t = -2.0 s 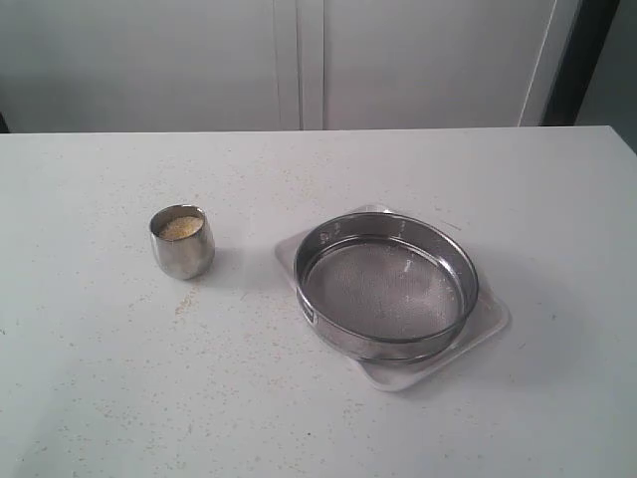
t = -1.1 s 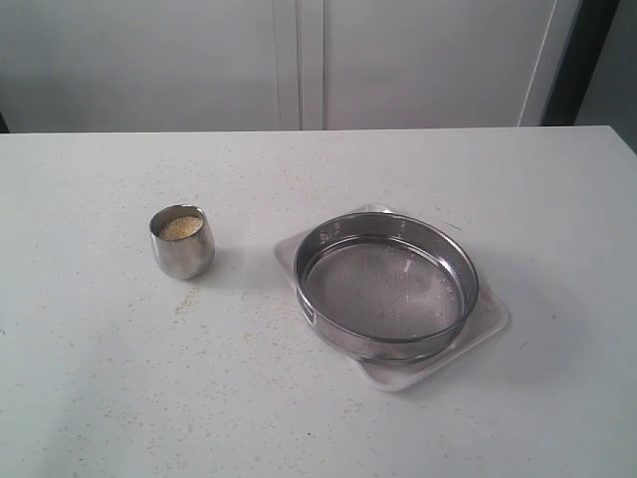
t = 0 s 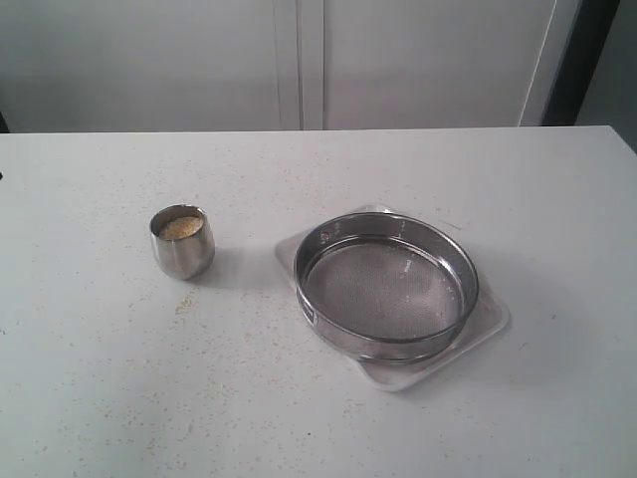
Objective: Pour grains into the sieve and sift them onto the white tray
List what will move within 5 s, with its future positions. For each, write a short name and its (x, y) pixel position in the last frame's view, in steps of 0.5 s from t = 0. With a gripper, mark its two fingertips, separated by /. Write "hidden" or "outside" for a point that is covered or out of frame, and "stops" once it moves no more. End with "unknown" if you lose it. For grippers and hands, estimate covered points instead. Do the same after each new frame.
robot's left gripper: outside (36, 105)/(82, 115) (103, 126)/(171, 141) (120, 150)/(184, 167) (155, 183)/(216, 200) (163, 190)/(222, 202) (177, 215)/(234, 229) (173, 215)/(231, 229) (177, 224)/(227, 236) (181, 224)/(228, 238) (181, 220)/(228, 235)

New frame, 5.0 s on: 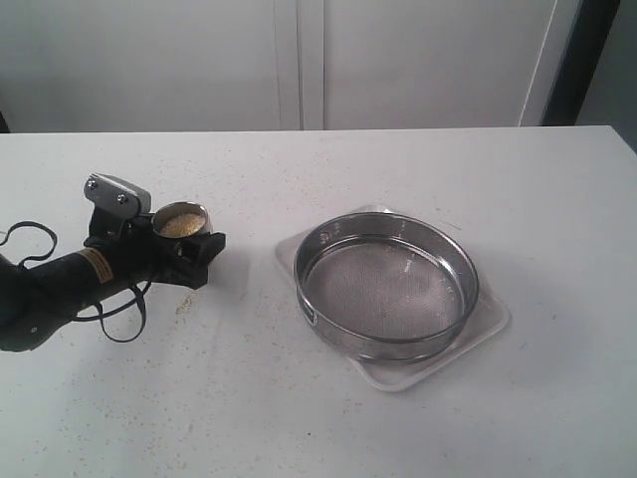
small steel cup: (184, 238) (186, 201) (185, 177) (234, 187) (295, 185) (317, 177) (327, 186) (335, 188) (342, 186) (347, 185) (350, 185)
yellow grains: (183, 228) (185, 192) (185, 167) (234, 180) (295, 178) (320, 168) (335, 187) (347, 198) (352, 202) hidden hidden
robot's left gripper: (181, 220)/(228, 235) (187, 182)/(234, 200) (190, 159)/(237, 183) (241, 167)/(290, 204) (290, 163)/(344, 207) (311, 150)/(365, 198) (328, 160)/(372, 223) (340, 155)/(370, 227) (348, 151)/(365, 229) (362, 148)/(373, 229) (364, 148)/(373, 229)

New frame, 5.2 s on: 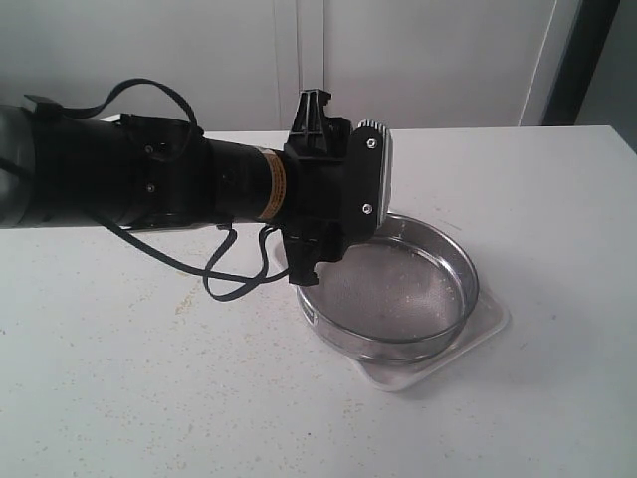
yellow grains: hidden hidden hidden (364, 203) (364, 204) (366, 206) (367, 208) (370, 221) (374, 251) (377, 275) (378, 286)
robot's left gripper: (366, 147)/(371, 229) (373, 146)/(374, 229) (372, 145)/(379, 228) (369, 145)/(386, 225) (365, 146)/(371, 228) (377, 144)/(374, 227) (379, 143)/(374, 227) (382, 144)/(372, 227) (384, 144)/(371, 227) stops

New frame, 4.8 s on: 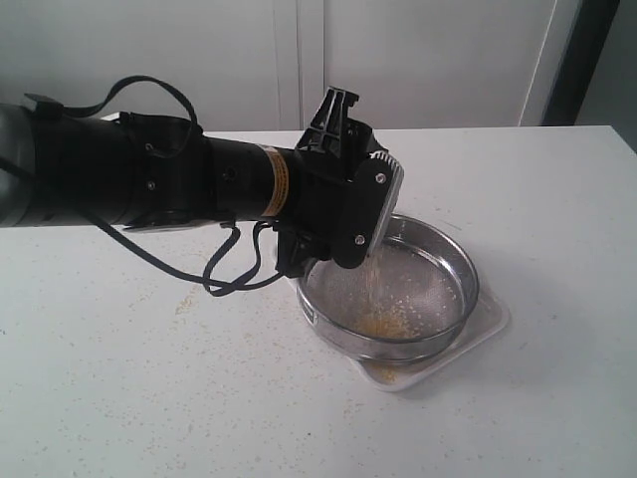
yellow grains: (378, 284) (378, 290) (378, 293) (378, 296) (377, 298) (376, 301) stops
robot's left gripper: (385, 144)/(369, 226) (389, 151)/(372, 230) (390, 151)/(371, 230) (391, 151)/(370, 230) (392, 152)/(369, 229) (392, 152)/(367, 229) (394, 167)/(365, 239) (400, 151)/(368, 223) (403, 153)/(365, 221) (405, 155)/(363, 219) (409, 157)/(360, 215)

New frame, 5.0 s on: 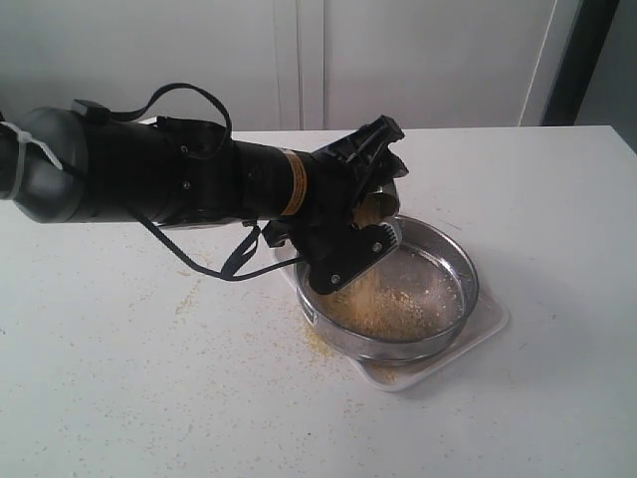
small steel cup: (365, 179) (368, 179) (372, 194) (383, 185) (394, 175) (405, 165) (429, 135) (400, 90) (362, 88) (271, 69) (191, 83)
robot's left gripper: (409, 157)/(360, 215) (410, 157)/(361, 215) (420, 175)/(365, 221) (431, 173)/(372, 212) (447, 161)/(387, 201) (460, 151)/(398, 185) (477, 101)/(426, 156) (425, 33)/(411, 110) (368, 25)/(392, 104) (287, 3)/(333, 85) outside/(197, 55)

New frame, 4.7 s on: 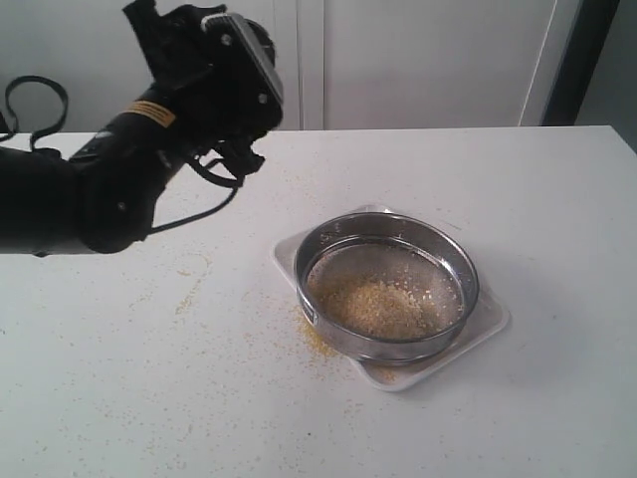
small steel cup: (235, 62) (162, 97) (104, 141) (110, 197) (126, 154) (160, 173) (185, 197) (201, 207) (205, 211) (206, 214) (207, 217)
robot's left gripper: outside/(274, 73) (86, 31)/(165, 73) (89, 113)/(160, 135) (89, 189)/(158, 202) (115, 134)/(180, 138) (150, 163)/(208, 167) (177, 184)/(230, 189) (195, 192)/(244, 200) (206, 200)/(254, 213) (204, 198)/(257, 213) (195, 165)/(256, 184)

